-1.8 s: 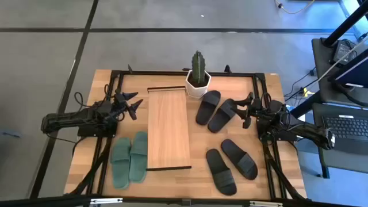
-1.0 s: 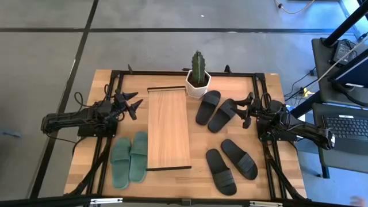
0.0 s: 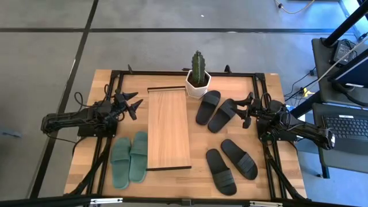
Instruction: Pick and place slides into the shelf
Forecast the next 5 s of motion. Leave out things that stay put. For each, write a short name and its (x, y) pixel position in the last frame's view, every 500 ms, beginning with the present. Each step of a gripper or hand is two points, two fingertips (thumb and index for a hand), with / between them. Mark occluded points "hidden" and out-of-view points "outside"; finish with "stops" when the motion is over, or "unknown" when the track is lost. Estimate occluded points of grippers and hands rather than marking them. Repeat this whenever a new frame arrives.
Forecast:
robot's right gripper: (231, 108)/(232, 102) (231, 108)/(232, 102) (231, 108)/(232, 102) (231, 108)/(232, 102) (231, 108)/(232, 102) (231, 107)/(232, 103) (231, 99)/(234, 94) (224, 92)/(227, 86) (222, 111)/(225, 105) (224, 116)/(228, 110) (227, 113)/(230, 109)

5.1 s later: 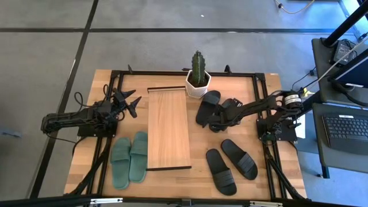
black slide sandal: (222, 116) (222, 117) (222, 121) (211, 125) (194, 115) (186, 102) (185, 96) (175, 94) (169, 94) stops
human hand: outside outside outside outside outside outside outside outside (182, 206)/(177, 205) (178, 206)/(173, 205) (174, 206)/(170, 204)
robot's right gripper: (227, 113)/(230, 109) (229, 112)/(229, 111) (229, 113)/(229, 112) (215, 117)/(215, 117) (190, 103)/(190, 103) (183, 98)/(183, 98) (182, 91)/(182, 90) (171, 88)/(170, 88) (164, 91)/(164, 91) stops

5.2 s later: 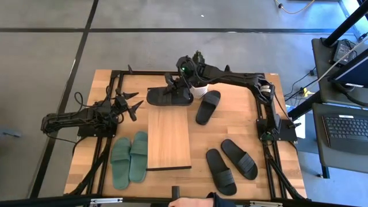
robot's right gripper: (164, 94)/(164, 94) (163, 95)/(161, 93) (162, 95)/(161, 93) (164, 96)/(159, 92) (166, 95)/(162, 90) (178, 102)/(174, 95) (183, 122)/(180, 116) (181, 122)/(179, 115) (180, 117)/(179, 110) (179, 111)/(178, 104) (183, 113)/(182, 105)

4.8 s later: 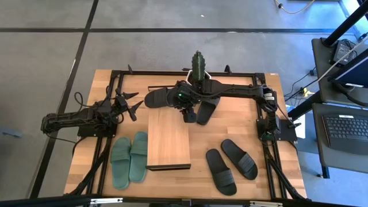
black slide sandal: (208, 108) (208, 108) (208, 108) (208, 108) (208, 108) (208, 108) (209, 106) (210, 108) (210, 114) (211, 119) (206, 122)
robot's right gripper: (180, 112)/(179, 105) (188, 111)/(186, 104) (199, 100)/(200, 93) (204, 107)/(207, 101) (212, 106)/(215, 100) (210, 105)/(213, 100) (213, 103)/(216, 97) (214, 100)/(215, 99) (215, 105)/(215, 105) (214, 111)/(214, 111) (197, 111)/(197, 111)

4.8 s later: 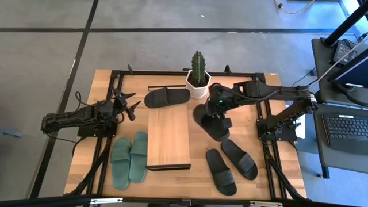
black slide sandal: (211, 122) (197, 120) (184, 118) (172, 117) stops
robot's right gripper: (207, 112)/(207, 111) (187, 118)/(187, 118) (172, 113)/(172, 113) (168, 113)/(168, 113) (167, 114)/(165, 112) (167, 114)/(165, 111) (168, 114)/(165, 112) (168, 115)/(164, 111) (169, 116)/(164, 110) (169, 113)/(165, 106) (171, 113)/(167, 106)

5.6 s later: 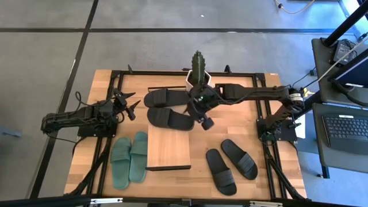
black slide sandal: (171, 118) (171, 118) (171, 118) (168, 116) (166, 116) stops
robot's left gripper: (136, 94)/(141, 100) (136, 94)/(141, 100) (136, 94)/(141, 100) (136, 94)/(140, 100) (136, 94)/(140, 100) (136, 94)/(141, 100) (134, 90)/(139, 96) (132, 92)/(137, 97) (129, 99)/(135, 104) (132, 108)/(138, 113) (134, 108)/(140, 114)
robot's right gripper: (188, 122)/(184, 115) (198, 145)/(192, 139) (198, 141)/(194, 134) (194, 133)/(191, 126) (194, 130)/(190, 123) (194, 122)/(192, 115) (195, 124)/(194, 117) stops

